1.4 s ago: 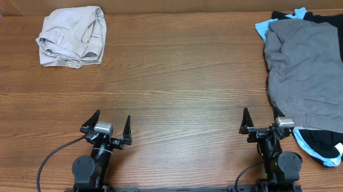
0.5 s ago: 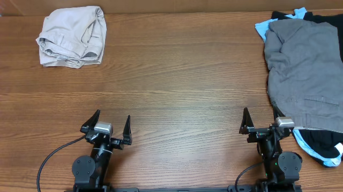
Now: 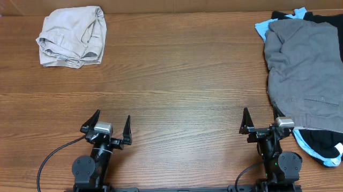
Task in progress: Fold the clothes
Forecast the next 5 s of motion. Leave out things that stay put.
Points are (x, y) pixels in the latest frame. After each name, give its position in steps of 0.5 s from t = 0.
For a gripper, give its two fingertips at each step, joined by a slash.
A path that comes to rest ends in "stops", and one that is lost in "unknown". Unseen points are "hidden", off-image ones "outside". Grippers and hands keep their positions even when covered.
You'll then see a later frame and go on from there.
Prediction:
robot's left gripper: (100, 111)/(128, 116) (100, 111)/(128, 116) (100, 111)/(128, 116) (100, 111)/(128, 116) (100, 111)/(128, 116) (97, 111)/(126, 115) (90, 109)/(121, 112) (83, 89)/(117, 93) (88, 63)/(120, 66) (104, 64)/(130, 66) (106, 64)/(132, 66)
robot's right gripper: (245, 109)/(273, 107) (245, 109)/(273, 107) (245, 109)/(273, 107) (245, 109)/(273, 107) (245, 109)/(273, 107) (245, 109)/(273, 107) (249, 107)/(278, 105) (259, 97)/(292, 95) (254, 80)/(286, 82) (273, 66)/(299, 77) outside

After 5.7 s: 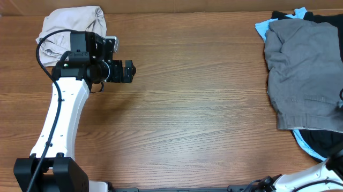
grey shorts: (308, 76) (308, 76) (308, 76) (303, 72) (270, 66) (207, 90) (198, 92) (190, 94) (190, 94) (190, 93) (187, 87)
robot's left gripper: (110, 69)/(134, 70) (110, 69)/(134, 70) (110, 68)/(133, 68) (106, 48)/(129, 48) (70, 47)/(98, 41) (59, 52)/(88, 43) (59, 55)/(89, 46) (94, 45)/(120, 44) (113, 41)/(136, 42) (125, 52)/(142, 53) (128, 51)/(139, 52)
robot's right gripper: outside (341, 111)/outside outside (322, 67)/(322, 68) (206, 67)/(207, 67) (150, 111)/(152, 110) (151, 108)/(165, 102) (205, 53)/(228, 53) (218, 55)/(242, 54) (220, 60)/(244, 59) (222, 62)/(243, 62)

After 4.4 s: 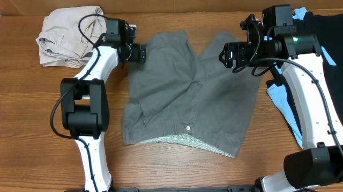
grey shorts: (190, 94) (187, 89) (184, 83) (181, 78) (181, 79) (182, 79) (185, 78) (190, 75) stops
robot's left gripper: (125, 52)/(144, 53) (126, 50)/(140, 51) (133, 40)/(133, 40) (110, 8)/(135, 9) (112, 33)/(136, 34) (125, 41)/(148, 43) (131, 41)/(154, 44) (130, 41)/(154, 44) (113, 30)/(140, 32) (106, 33)/(133, 35) (106, 33)/(133, 35)
robot's right gripper: (220, 59)/(244, 58) (221, 62)/(243, 62) (223, 62)/(241, 62) (222, 56)/(241, 58) (258, 42)/(276, 52) (258, 47)/(269, 54) (264, 44)/(264, 44) (259, 36)/(277, 48) (234, 63)/(259, 73) (212, 108)/(238, 116) (208, 124)/(225, 131)

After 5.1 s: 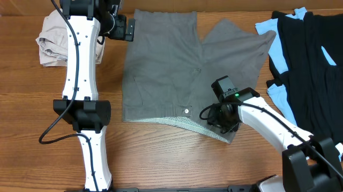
grey shorts: (190, 75) (195, 78) (200, 81) (200, 81) (200, 81) (200, 81) (199, 82) (168, 92) (162, 94) stops
robot's left gripper: (106, 33)/(133, 35) (106, 29)/(133, 30) (108, 26)/(134, 27) (120, 22)/(143, 25) (127, 33)/(147, 36) (136, 42)/(148, 44) (131, 59)/(132, 59) (95, 92)/(95, 91) (86, 93)/(104, 91) (77, 22)/(109, 22) (81, 11)/(114, 12)
robot's right gripper: (213, 124)/(218, 126) (225, 134)/(225, 134) (246, 137)/(246, 137) (261, 115)/(267, 121) (247, 98)/(260, 106) (244, 99)/(257, 106) (239, 100)/(253, 106) (239, 98)/(252, 105) (231, 103)/(246, 110) (224, 102)/(240, 107) (220, 114)/(234, 119)

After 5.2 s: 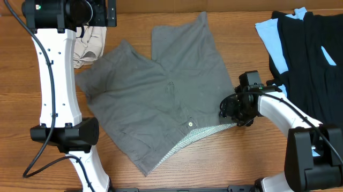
grey shorts: (162, 94) (160, 90) (169, 90) (179, 90) (186, 91) (176, 95) (161, 99) (158, 100) stops
robot's left gripper: (83, 13)/(115, 13) (91, 22)/(120, 21) (104, 33)/(130, 33) (132, 20)/(155, 22) (150, 34)/(168, 38) (148, 47)/(148, 47) (95, 78)/(104, 77) (90, 75)/(114, 71) (61, 38)/(95, 31) (62, 86)/(96, 73) (89, 139)/(108, 119)
robot's right gripper: (220, 115)/(234, 120) (229, 96)/(238, 102) (267, 73)/(277, 79) (268, 45)/(290, 55) (249, 47)/(271, 53) (249, 50)/(269, 56) (238, 76)/(255, 84) (235, 68)/(257, 78) (251, 89)/(280, 101) (261, 112)/(289, 130) (224, 125)/(246, 138)

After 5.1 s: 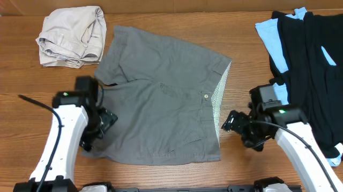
grey shorts: (158, 100) (158, 100) (158, 100) (158, 100) (158, 100) (158, 100) (158, 100) (166, 93) (174, 87) (177, 87) (179, 87)
robot's left gripper: (93, 147)/(110, 127) (93, 162)/(105, 141) (91, 160)/(104, 141) (96, 151)/(104, 138) (99, 143)/(99, 142) (99, 142)/(99, 142) (101, 142)/(101, 142) (111, 129)/(111, 129) (109, 106)/(109, 106) (105, 88)/(105, 88) (126, 68)/(126, 68)
robot's right gripper: (222, 129)/(243, 142) (211, 136)/(232, 146) (206, 145)/(228, 155) (206, 144)/(227, 155) (201, 150)/(219, 158) (204, 159)/(218, 167) (210, 164)/(210, 164) (228, 144)/(228, 144) (252, 138)/(252, 138) (251, 124)/(251, 124) (250, 107)/(250, 107)

